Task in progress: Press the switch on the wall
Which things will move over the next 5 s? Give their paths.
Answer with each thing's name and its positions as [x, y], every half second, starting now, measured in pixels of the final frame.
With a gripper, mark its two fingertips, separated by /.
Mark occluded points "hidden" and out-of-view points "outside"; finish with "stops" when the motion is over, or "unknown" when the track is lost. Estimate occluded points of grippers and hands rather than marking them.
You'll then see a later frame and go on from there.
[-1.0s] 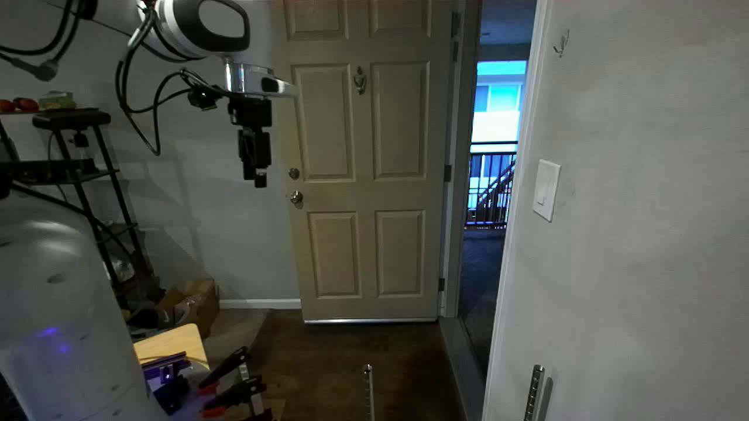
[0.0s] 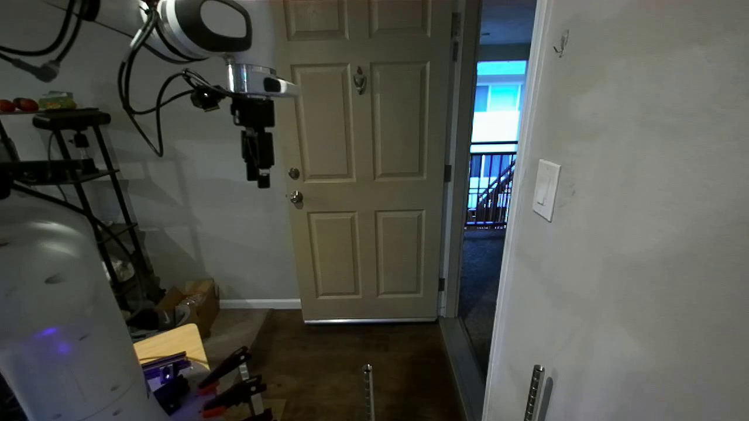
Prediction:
black robot gripper: [263, 187]/[253, 180] [314, 193]/[305, 188] [364, 200]/[358, 195] [412, 204]/[407, 200] [445, 198]/[442, 196] [475, 194]/[472, 192] [490, 196]/[488, 194] [505, 198]/[502, 196] [515, 199]/[513, 197] [522, 201]/[519, 198] [532, 199]/[529, 196]

